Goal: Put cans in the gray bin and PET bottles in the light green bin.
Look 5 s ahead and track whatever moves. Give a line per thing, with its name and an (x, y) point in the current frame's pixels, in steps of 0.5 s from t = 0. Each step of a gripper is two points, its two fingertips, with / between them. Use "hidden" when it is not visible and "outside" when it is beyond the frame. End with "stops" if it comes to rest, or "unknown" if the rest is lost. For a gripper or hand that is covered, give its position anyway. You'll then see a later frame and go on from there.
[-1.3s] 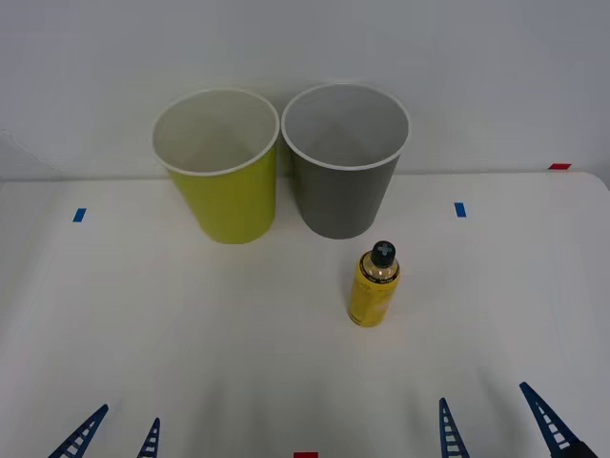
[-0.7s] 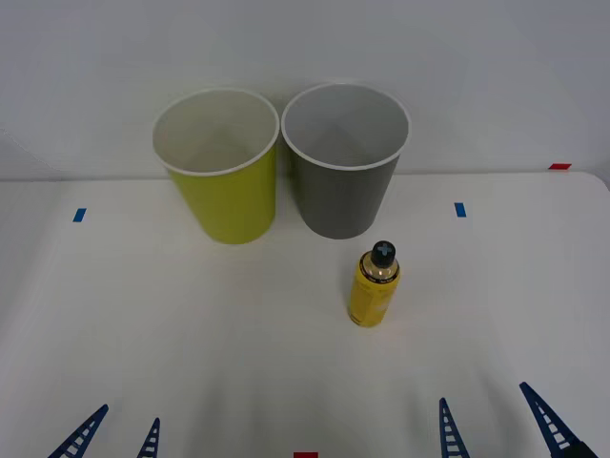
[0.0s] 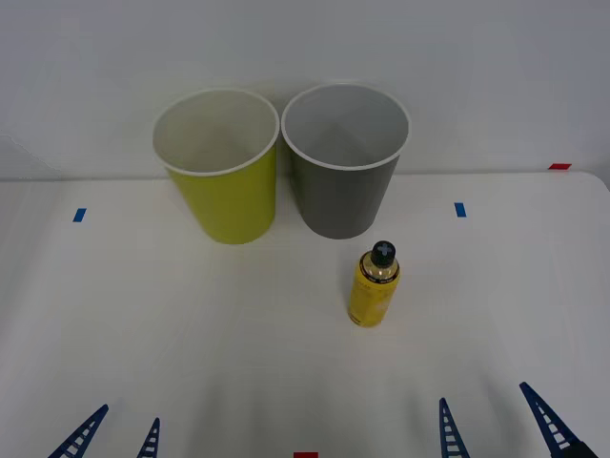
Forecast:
yellow bottle with black cap: (375, 285) (375, 285) (375, 285) (375, 285) (375, 285) (375, 285) (375, 285) (375, 285) (380, 285) (385, 284) (383, 274)
robot's right gripper: (447, 402)/(520, 386) (447, 402)/(520, 386) (447, 402)/(520, 386) (445, 407)/(518, 392) (408, 401)/(475, 375) (362, 357)/(425, 327) (356, 316)/(417, 291) (348, 281)/(408, 260) (363, 268)/(395, 258) (374, 263)/(381, 261) (370, 251)/(377, 249)

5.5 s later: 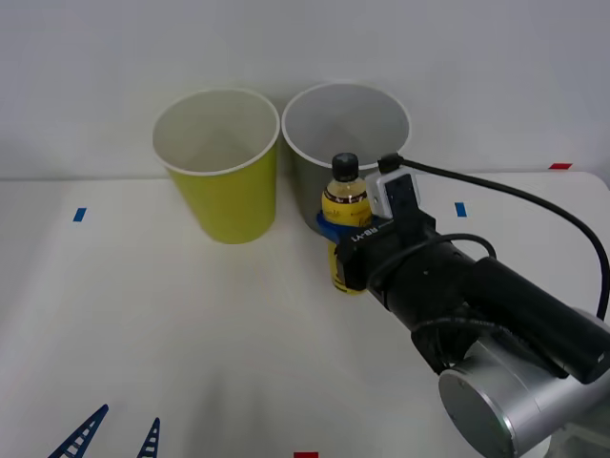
yellow bottle with black cap: (349, 225) (303, 163) (258, 100) (214, 42) (197, 37) (195, 50) (212, 126) (224, 183) (226, 195) stops
robot's right gripper: (330, 205)/(338, 202) (275, 145)/(283, 140) (217, 62)/(227, 58) (183, 0)/outside (160, 6)/(169, 3) (155, 4)/outside (116, 5)/outside (144, 26)/outside (234, 113)/(306, 79) (302, 177)/(373, 140) (337, 209)/(406, 171)

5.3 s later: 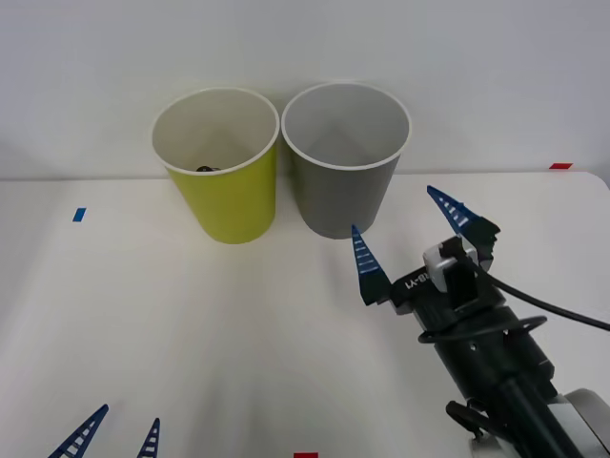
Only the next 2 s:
robot's right gripper: (359, 230)/(428, 195) (419, 289)/(490, 271) (435, 343)/(504, 323) (446, 379)/(516, 357) (445, 382)/(515, 360)

